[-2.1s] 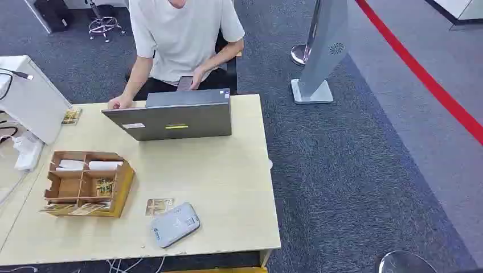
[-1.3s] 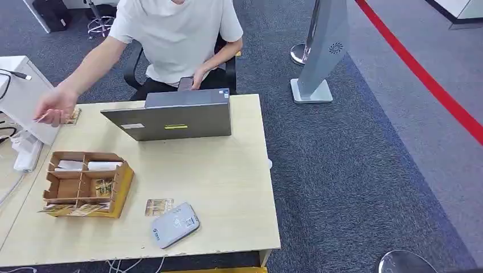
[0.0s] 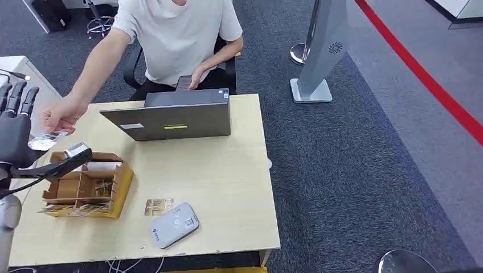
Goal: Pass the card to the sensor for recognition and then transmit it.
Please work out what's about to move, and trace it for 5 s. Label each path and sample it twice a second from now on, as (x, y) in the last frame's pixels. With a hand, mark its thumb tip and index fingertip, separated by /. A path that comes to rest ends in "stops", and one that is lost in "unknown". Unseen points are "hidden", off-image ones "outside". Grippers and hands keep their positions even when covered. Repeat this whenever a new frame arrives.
white card: (48, 139) (50, 134) (38, 132) (58, 134) (122, 142) (175, 167) (175, 186) (174, 206) (172, 216) (161, 200) (106, 134)
robot hand: (47, 147)/(35, 88) (50, 141)/(45, 104) (45, 132)/(43, 113) (65, 133)/(65, 123) (121, 147)/(123, 135) (171, 172)/(177, 159) (172, 191)/(176, 179) (172, 211)/(175, 199) (171, 221)/(174, 209) (163, 205)/(165, 193) (110, 138)/(111, 125)
human hand on the left: (48, 130)/(52, 133) (51, 127)/(55, 131) (97, 107)/(97, 111) (140, 97)/(141, 99) (175, 103)/(189, 101) (175, 103)/(189, 102) (175, 103)/(189, 102) (176, 103)/(189, 101) (176, 103)/(189, 101) (177, 103)/(190, 101) (149, 101)/(144, 95)

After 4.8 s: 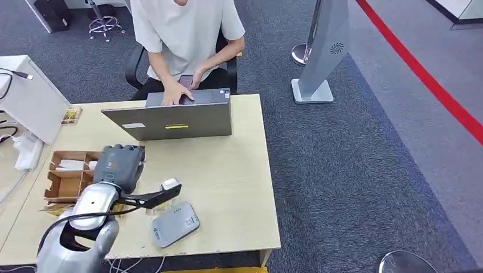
white card: (135, 161) (61, 92) (60, 98) (98, 97) hidden hidden hidden hidden hidden hidden hidden
robot hand: (141, 165)/(143, 154) (64, 98)/(64, 83) (52, 96)/(51, 77) (60, 113)/(59, 56) (97, 171)/(104, 120) (117, 213)/(126, 165) (111, 232)/(112, 183) (97, 235)/(94, 186) (79, 239)/(71, 191) (60, 243)/(49, 196) (63, 240)/(53, 195)
human hand on the left: (177, 103)/(193, 100) (106, 97)/(71, 87) (83, 96)/(53, 87) (99, 94)/(92, 98) (106, 103)/(97, 107) (129, 104)/(122, 109) (177, 93)/(175, 101) (189, 96)/(183, 103) (196, 98)/(188, 104) stops

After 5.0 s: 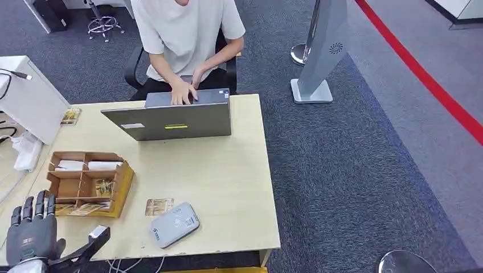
robot hand: (63, 240)/(53, 195) (86, 225)/(80, 181) (85, 227)/(79, 182) (83, 229)/(77, 184) (80, 231)/(74, 185) (78, 232)/(72, 187) (78, 232)/(71, 187) (80, 232)/(73, 187) (82, 234)/(75, 188) (83, 236)/(76, 190) (83, 239)/(78, 193)

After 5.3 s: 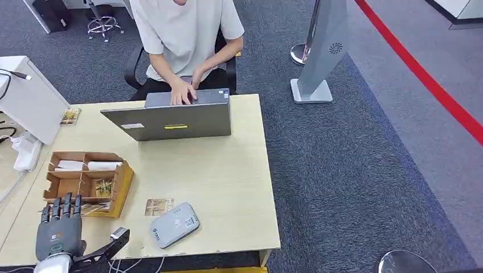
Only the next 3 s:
divided cardboard box: (88, 185) (89, 196) stops
gold printed card: (88, 209) (88, 219) (89, 217) (70, 189) (46, 157) (21, 126) (6, 108)
robot hand: (84, 241)/(79, 195) (81, 225)/(79, 213) (82, 224)/(80, 211) (68, 194)/(67, 181) outside outside outside
human hand on the left: (196, 98)/(189, 104) (195, 98)/(188, 104) (196, 99)/(189, 104) (196, 99)/(189, 104) (131, 101)/(127, 107) (50, 103)/(51, 111) (1, 104)/(5, 114)

